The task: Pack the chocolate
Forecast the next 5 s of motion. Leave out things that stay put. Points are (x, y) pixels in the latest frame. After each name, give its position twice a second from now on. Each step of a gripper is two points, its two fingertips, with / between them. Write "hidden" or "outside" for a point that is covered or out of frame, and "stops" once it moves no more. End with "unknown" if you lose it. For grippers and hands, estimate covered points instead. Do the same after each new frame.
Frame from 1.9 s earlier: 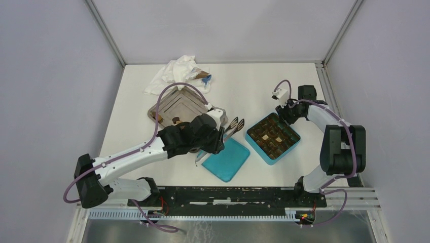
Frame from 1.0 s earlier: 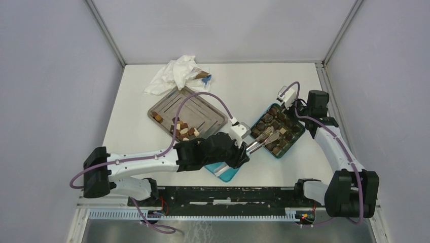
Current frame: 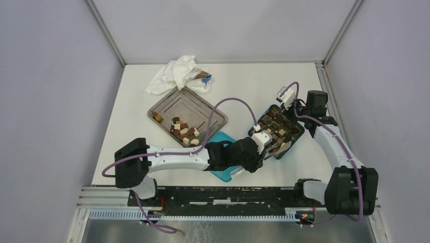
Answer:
metal tongs: (260, 158) (262, 157) (263, 157) (258, 154) (238, 151) (228, 148) (219, 141) (211, 138) (206, 138) (192, 137) (187, 138)
robot's left gripper: (257, 160)/(262, 165) (260, 158)/(265, 162) (259, 157)/(265, 163) (255, 156)/(260, 160) (237, 152)/(241, 155) (227, 148)/(231, 152) (217, 141)/(221, 144) (209, 139)/(213, 142) (205, 140)/(210, 142) (192, 139)/(197, 140) (183, 144)/(188, 145)

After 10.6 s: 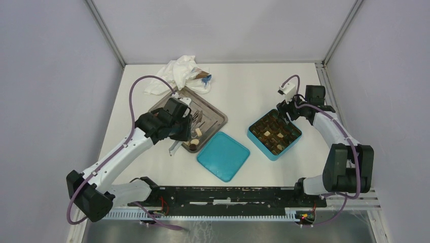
metal tongs: (185, 133) (192, 133) (209, 137) (235, 149) (250, 157) (253, 157) (254, 157) (251, 154) (244, 149) (224, 140) (179, 130)
robot's left gripper: (185, 136)/(190, 137) (194, 137)/(198, 138) (207, 139)/(212, 141) (233, 150)/(237, 154) (246, 161)/(250, 164) (251, 159)/(254, 163) (250, 159)/(255, 163) (250, 158)/(255, 163) (242, 150)/(247, 154) (221, 140)/(227, 143) (176, 127)/(183, 125)
robot's right gripper: (278, 116)/(287, 107) (282, 122)/(288, 116) (285, 118)/(285, 118) (288, 108)/(288, 108) (287, 110)/(287, 110) (286, 110)/(286, 110) (286, 111)/(286, 111) (286, 112)/(286, 112) (285, 116)/(285, 116) (282, 117)/(289, 112) (273, 112)/(281, 103)

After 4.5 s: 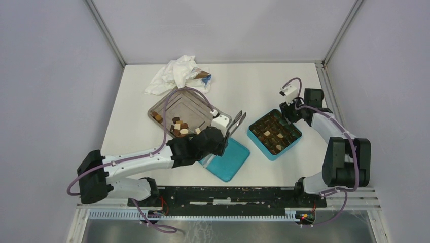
metal tongs: (224, 140) (179, 130) (158, 133) (154, 136) (152, 135) stops
robot's left gripper: (222, 140)/(227, 143) (176, 127)/(183, 125) (156, 138)/(160, 134) (154, 148)/(161, 141) (153, 146)/(165, 132) (197, 137)/(209, 136) (232, 156)/(242, 161) (241, 161)/(244, 163) (239, 165)/(242, 166) stops
robot's right gripper: (282, 117)/(289, 112) (273, 112)/(281, 103) (271, 117)/(278, 108) (271, 118)/(278, 109) (270, 120)/(277, 110) (264, 144)/(266, 124) (267, 138)/(270, 120) (269, 129)/(277, 113) (270, 129)/(277, 113) (269, 129)/(277, 113) (269, 133)/(276, 116)

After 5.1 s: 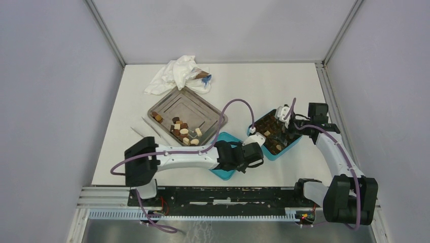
teal square lid: (225, 156) (230, 154) (234, 154) (237, 155) (239, 157) (244, 151) (253, 141) (262, 131) (271, 128) (274, 128) (276, 130)
robot's left gripper: (242, 163)/(242, 163) (241, 160)/(241, 160) (241, 164)/(241, 164) (239, 162)/(239, 162) (240, 166)/(240, 166) (237, 147)/(242, 157) (203, 119)/(218, 128) (213, 124)/(230, 130) (220, 122)/(237, 124) (229, 121)/(244, 124) (236, 116)/(249, 117)
robot's right gripper: (269, 136)/(274, 118) (258, 159)/(252, 140) (255, 160)/(249, 144) (256, 152)/(251, 135) (250, 154)/(246, 145) (249, 154)/(248, 152) (260, 131)/(260, 129) (268, 133)/(269, 133) (276, 132)/(276, 132) (278, 132)/(278, 132) (280, 134)/(280, 135)

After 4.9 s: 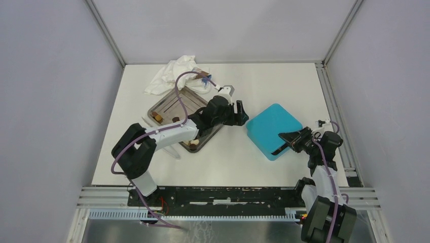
robot's left gripper: (234, 116)/(248, 117) (239, 116)/(249, 116) (241, 121)/(251, 121) (244, 120)/(254, 121) (245, 120)/(255, 121) (246, 121)/(256, 121) (246, 122)/(256, 123) (246, 122)/(256, 123) (235, 109)/(245, 110) (236, 150)/(243, 151) (243, 155)/(247, 155)
robot's right gripper: (279, 134)/(280, 135) (281, 134)/(282, 135) (282, 134)/(283, 136) (284, 133)/(287, 137) (288, 133)/(292, 138) (296, 134)/(302, 140) (308, 140)/(309, 140) (314, 135)/(316, 135) (293, 121)/(305, 111) (307, 112)/(310, 111) (302, 124)/(303, 124)

